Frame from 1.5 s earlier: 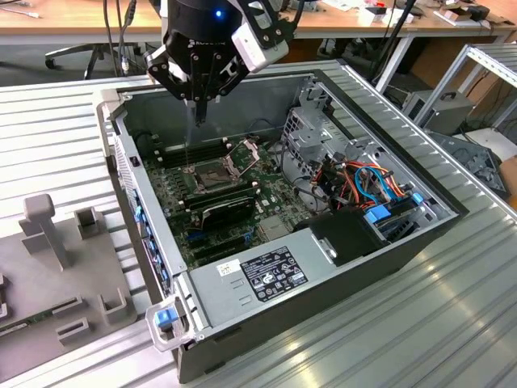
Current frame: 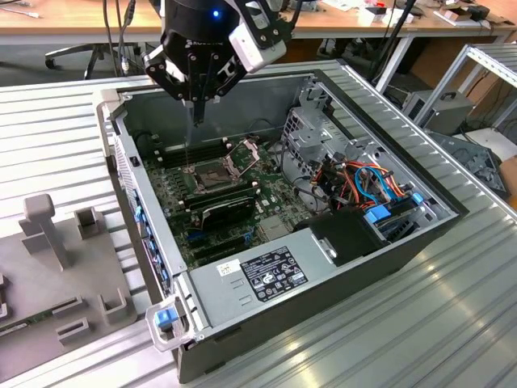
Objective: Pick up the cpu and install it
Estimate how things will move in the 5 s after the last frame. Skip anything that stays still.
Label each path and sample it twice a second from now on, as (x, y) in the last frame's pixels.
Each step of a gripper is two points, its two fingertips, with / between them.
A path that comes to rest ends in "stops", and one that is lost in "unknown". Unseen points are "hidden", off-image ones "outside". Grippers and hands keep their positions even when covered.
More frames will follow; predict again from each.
gripper: (196, 121)/(196, 121) (195, 121)/(195, 121) (194, 121)/(194, 121) (193, 121)/(193, 121) (192, 121)/(192, 121) (191, 121)/(191, 121) (190, 121)/(190, 122) (189, 122)/(189, 122) (188, 122)/(188, 122) stops

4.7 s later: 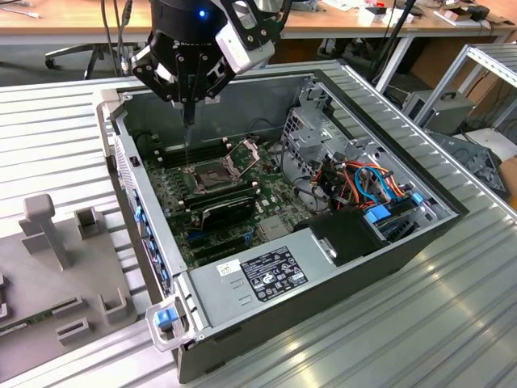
gripper: (186, 122)/(186, 122) (185, 122)/(184, 123) (183, 123)/(183, 123) (182, 123)/(181, 123) (181, 123)/(180, 123) (180, 123)/(179, 123) (179, 123)/(178, 124) (178, 124)/(177, 124) stops

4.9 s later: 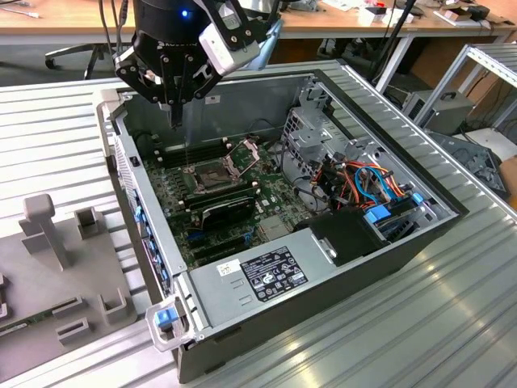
gripper: (175, 124)/(174, 124) (174, 124)/(173, 124) (172, 125)/(172, 125) (171, 125)/(171, 125) (170, 125)/(169, 125) (168, 125)/(167, 125) (166, 126)/(165, 126) (163, 126)/(163, 126) (162, 126)/(161, 127) stops

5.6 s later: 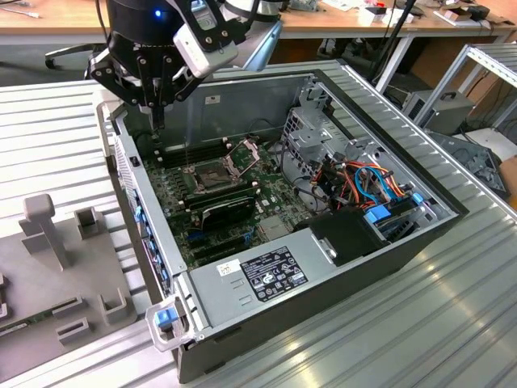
gripper: (157, 127)/(157, 127) (156, 127)/(156, 127) (155, 128)/(154, 128) (154, 128)/(153, 128) (152, 128)/(151, 128) (150, 128)/(149, 129) (148, 129)/(147, 129) (145, 129)/(145, 129) (143, 130)/(142, 130) (141, 130)/(140, 130) (138, 131)/(137, 131)

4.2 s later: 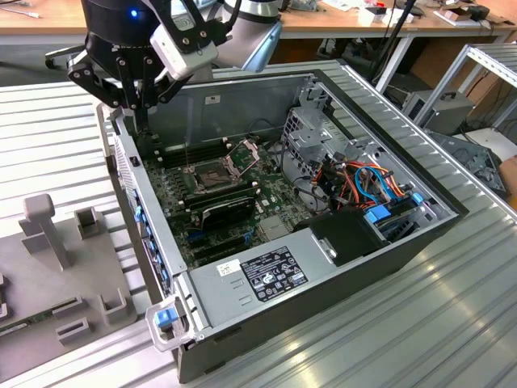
gripper: (142, 130)/(142, 130) (139, 130)/(139, 130) (137, 131)/(136, 131) (135, 131)/(135, 131) (133, 131)/(133, 131) (131, 132)/(130, 132) (129, 132)/(128, 132) (127, 132)/(127, 132) (125, 133)/(125, 133) stops

